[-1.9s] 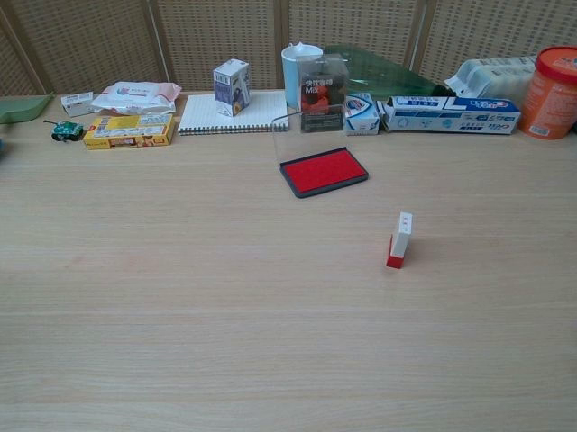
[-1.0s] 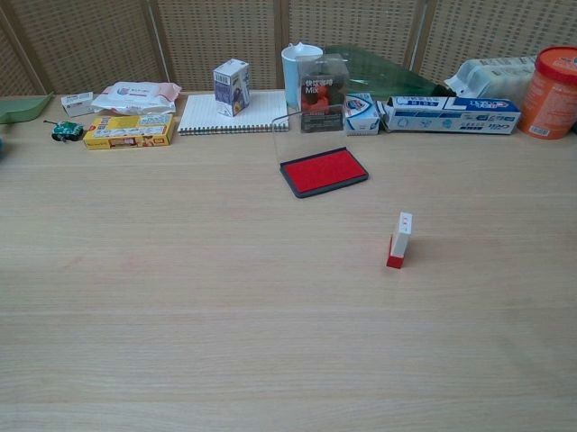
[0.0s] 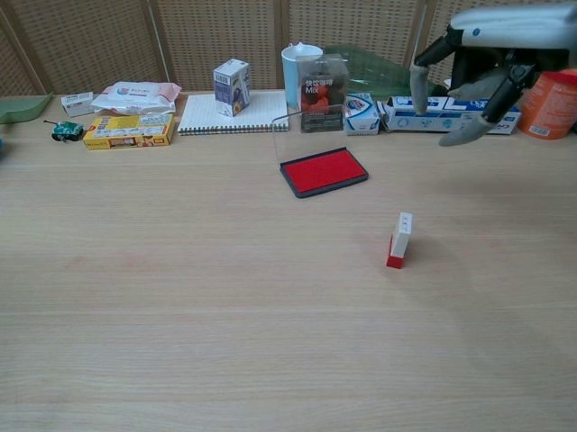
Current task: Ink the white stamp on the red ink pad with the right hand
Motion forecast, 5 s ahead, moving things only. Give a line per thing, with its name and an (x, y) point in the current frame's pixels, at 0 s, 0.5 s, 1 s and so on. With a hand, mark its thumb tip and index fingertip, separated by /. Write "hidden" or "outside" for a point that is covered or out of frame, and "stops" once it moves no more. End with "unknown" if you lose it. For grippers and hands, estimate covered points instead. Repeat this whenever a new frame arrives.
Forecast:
white stamp with red base: (399, 240) (399, 240) (399, 240) (399, 240) (397, 241) (392, 240) (389, 239) (386, 234) (370, 206) (343, 162) (321, 152)
silver robot hand: (442, 142)/(420, 112) (433, 185)/(405, 159) (421, 211)/(393, 188) (414, 227)/(388, 207) (406, 235)/(380, 217) (399, 236)/(380, 223) (397, 235)/(385, 225) (393, 232)/(383, 221) (378, 201)/(368, 190) (351, 156)/(340, 143) (329, 147)/(315, 135)

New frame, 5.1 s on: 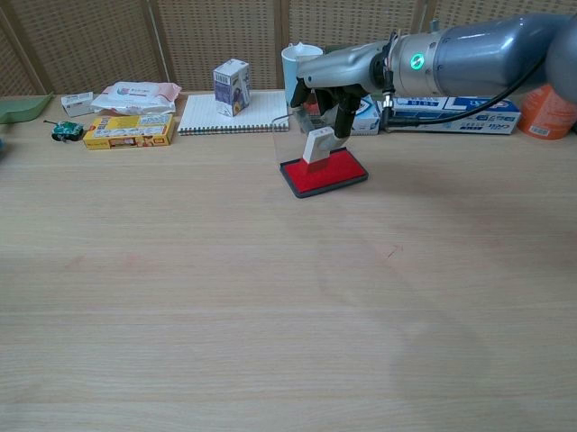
white stamp with red base: (316, 150) (312, 152) (324, 157) (322, 159) (323, 158) (334, 138) (393, 165) (451, 220) (461, 230) (469, 232) (477, 233)
silver robot hand: (325, 146)/(310, 133) (316, 148)/(303, 136) (325, 153)/(314, 143) (323, 158)/(311, 147) (324, 156)/(312, 146) (340, 132)/(328, 121) (401, 160)/(388, 150) (460, 215)/(447, 204) (471, 226)/(458, 214) (478, 229)/(466, 217) (486, 231)/(474, 219)

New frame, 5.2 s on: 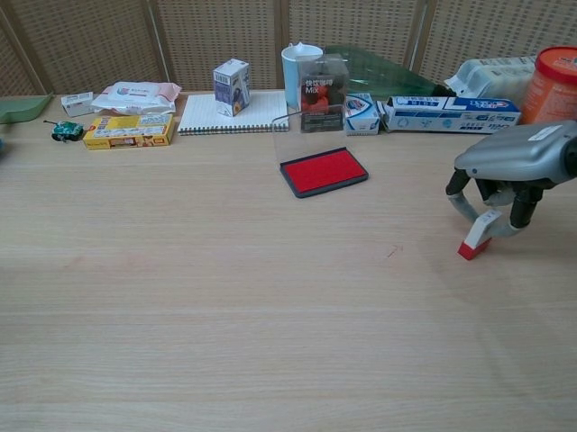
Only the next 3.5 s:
silver robot hand: (489, 231)/(478, 220) (495, 237)/(476, 221) (495, 238)/(466, 215) (484, 221)/(460, 192) (498, 167)/(492, 139) (548, 113)/(561, 86) outside outside

